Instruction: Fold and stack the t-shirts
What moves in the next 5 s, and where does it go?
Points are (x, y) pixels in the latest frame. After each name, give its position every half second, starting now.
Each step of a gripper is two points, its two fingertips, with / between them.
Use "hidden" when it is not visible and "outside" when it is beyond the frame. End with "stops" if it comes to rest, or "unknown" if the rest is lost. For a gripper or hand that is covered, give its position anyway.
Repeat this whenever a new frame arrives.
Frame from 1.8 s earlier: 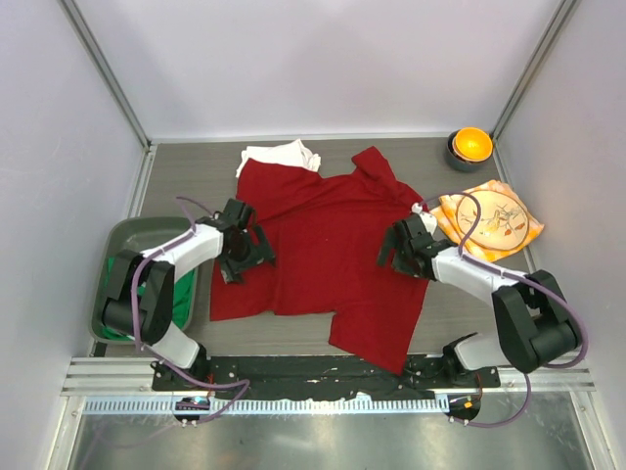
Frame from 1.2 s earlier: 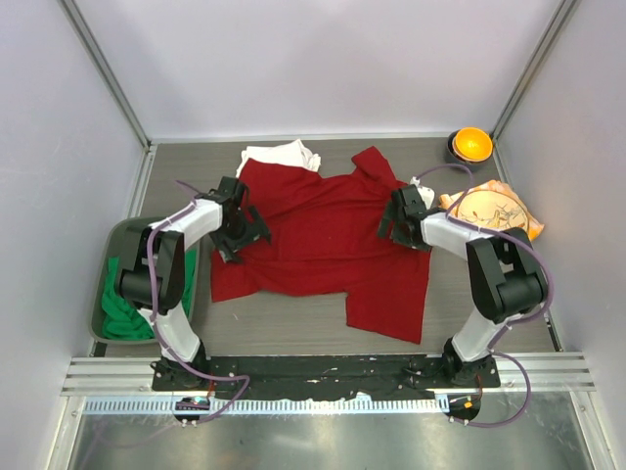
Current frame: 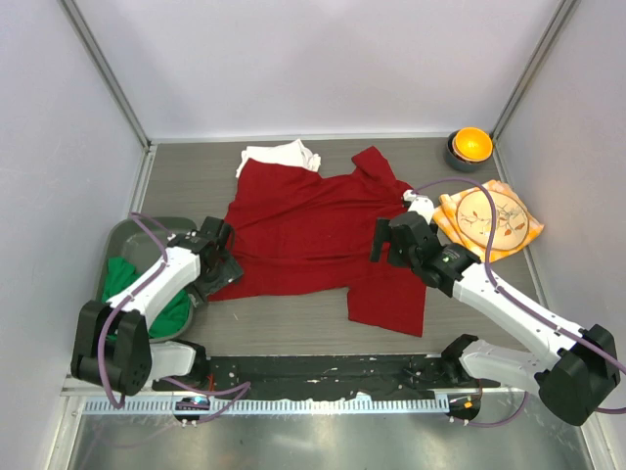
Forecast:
red t-shirt: (327, 239) (327, 239) (327, 239) (328, 240) (328, 240) (329, 240) (330, 240) (330, 240) (327, 233) (325, 226) (325, 225)
robot's left gripper: (206, 302)/(233, 283) (208, 299)/(229, 283) (214, 294)/(224, 285) (218, 290)/(218, 289) (223, 278)/(224, 278) (230, 280)/(230, 279) (232, 281)/(232, 281) (230, 280)/(231, 280) (223, 270)/(223, 269) (217, 268)/(217, 268) (223, 260)/(224, 260)
robot's right gripper: (373, 249)/(408, 252) (375, 256)/(409, 258) (374, 257)/(408, 259) (373, 278)/(405, 282) (390, 309)/(420, 319) (394, 320)/(422, 335) (399, 326)/(419, 342) (410, 327)/(410, 327) (415, 280)/(416, 280) (436, 268)/(436, 268) (431, 252)/(431, 252)

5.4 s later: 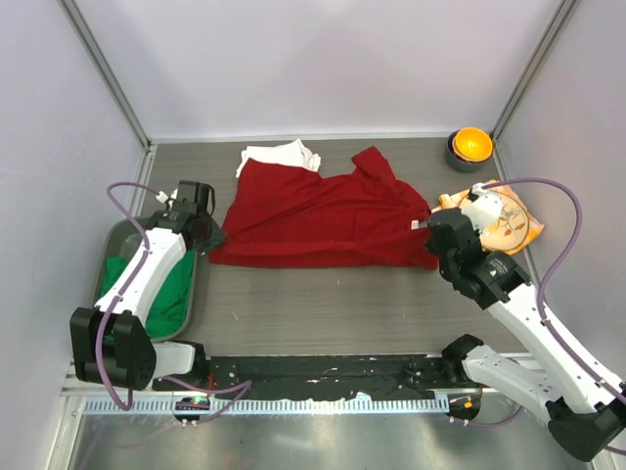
red t-shirt: (324, 216) (324, 218) (324, 218) (324, 216) (324, 216) (324, 216) (324, 219) (323, 227) (319, 241) stops
robot's left gripper: (219, 244)/(219, 244) (221, 241)/(221, 241) (227, 235)/(228, 235) (212, 248)/(238, 229) (225, 251)/(254, 232) (246, 245)/(273, 228) (245, 258)/(271, 240) (247, 278)/(273, 260) (240, 313)/(268, 294) (239, 281)/(269, 262) (239, 281)/(270, 263)
robot's right gripper: (438, 231)/(438, 231) (427, 226)/(427, 226) (418, 215)/(419, 215) (380, 179)/(404, 193) (395, 186)/(425, 201) (383, 217)/(412, 229) (377, 245)/(405, 257) (385, 261)/(415, 273) (398, 278)/(429, 291) (385, 259)/(404, 267) (381, 256)/(389, 259)

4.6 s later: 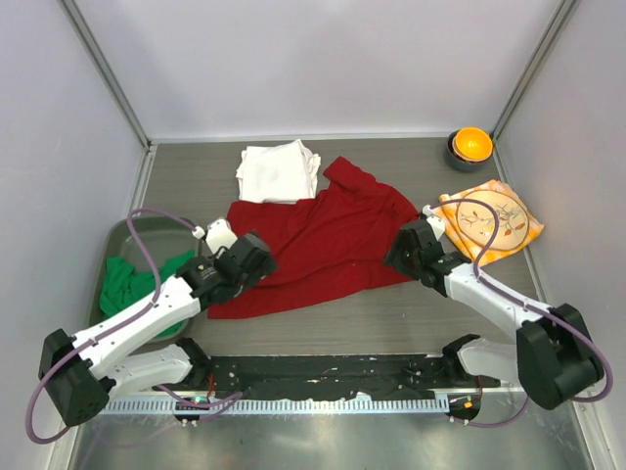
red t-shirt: (318, 243) (318, 243) (318, 243) (318, 243) (318, 243) (318, 243) (318, 243) (324, 248) (341, 262) (342, 266) (341, 269)
robot's left gripper: (240, 280)/(270, 261) (239, 281)/(270, 263) (238, 281)/(269, 263) (238, 281)/(270, 264) (239, 281)/(271, 265) (247, 283)/(279, 268) (253, 275)/(285, 262) (250, 274)/(281, 260) (247, 278)/(279, 264) (254, 290)/(285, 276) (258, 303)/(288, 289)
robot's right gripper: (385, 259)/(400, 265) (381, 255)/(389, 259) (381, 254)/(382, 255) (367, 231)/(367, 231) (334, 221)/(360, 228) (371, 208)/(402, 218) (366, 236)/(396, 244) (373, 247)/(402, 259) (396, 283)/(427, 298) (383, 269)/(417, 282) (378, 262)/(413, 271)

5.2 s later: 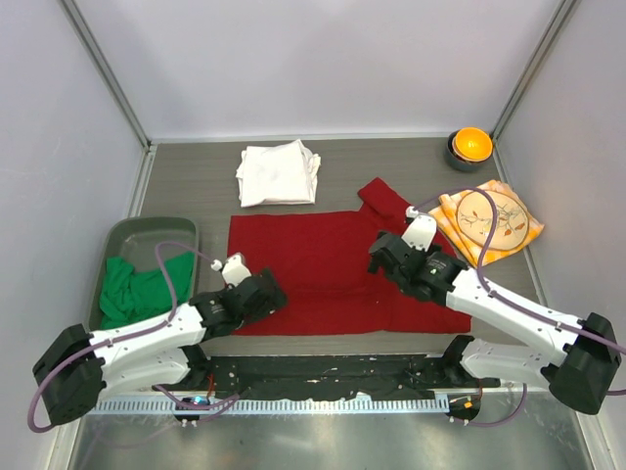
robot's left gripper: (256, 311)/(285, 296) (244, 309)/(275, 294) (250, 250)/(281, 234) (247, 246)/(277, 230) (247, 247)/(276, 231) (248, 249)/(278, 233) (249, 249)/(278, 234) (249, 250)/(278, 235) (244, 253)/(273, 237) (224, 229)/(250, 214) (218, 241)/(238, 230)
robot's right gripper: (377, 260)/(413, 269) (380, 235)/(415, 244) (359, 173)/(384, 178) (371, 173)/(386, 175) (364, 179)/(377, 182) (363, 179)/(375, 181) (365, 183)/(376, 185) (360, 184)/(369, 185) (366, 184)/(366, 184) (383, 193)/(383, 193) (390, 177)/(390, 177)

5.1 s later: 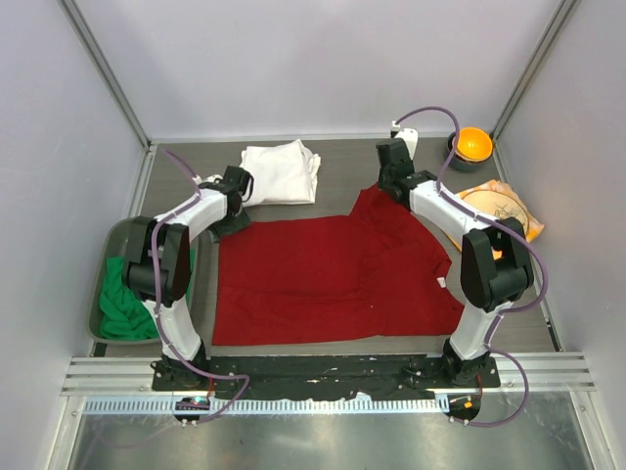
red t-shirt: (337, 275) (337, 275) (337, 275) (337, 275) (337, 275) (337, 275) (336, 276) (338, 289) (338, 294) stops
robot's left gripper: (218, 240)/(237, 230) (217, 235)/(227, 230) (215, 231)/(227, 225) (215, 227)/(226, 221) (220, 227)/(225, 224) (224, 223)/(224, 223) (218, 223)/(218, 223) (213, 255)/(214, 255) (218, 264)/(218, 264) (211, 292)/(232, 274) (207, 292)/(232, 267)
robot's right gripper: (390, 180)/(390, 180) (389, 183)/(389, 183) (387, 184)/(387, 184) (387, 184)/(387, 184) (387, 184)/(387, 184) (392, 187)/(392, 187) (415, 194)/(416, 194) (440, 217)/(440, 217) (450, 249)/(450, 249) (448, 267)/(448, 267) (427, 253)/(460, 268)

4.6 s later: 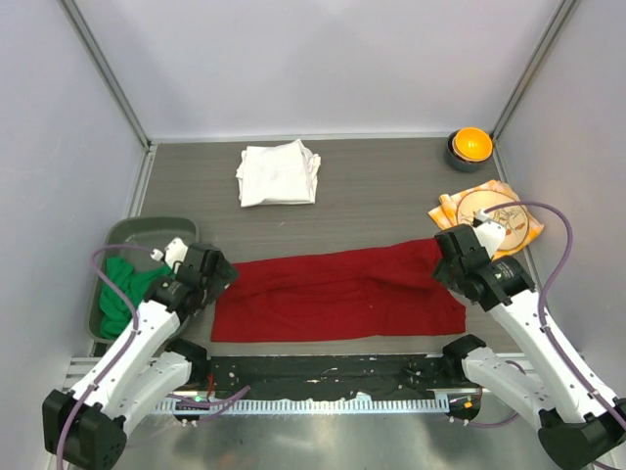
robot's left gripper: (207, 298)/(232, 273) (211, 284)/(238, 260) (228, 267)/(255, 247) (229, 268)/(256, 248) (229, 269)/(256, 249) (228, 271)/(255, 251) (228, 274)/(255, 254) (227, 279)/(253, 259) (227, 278)/(254, 258) (248, 257)/(276, 240) (251, 265)/(279, 249)
robot's right gripper: (439, 272)/(457, 281) (413, 250)/(442, 261) (396, 249)/(410, 253) (388, 254)/(400, 257) (389, 259)/(396, 261) (393, 263)/(396, 263) (390, 265)/(390, 265) (379, 290)/(379, 290) (375, 305)/(411, 305) (390, 253)/(424, 262) (391, 273)/(423, 281)

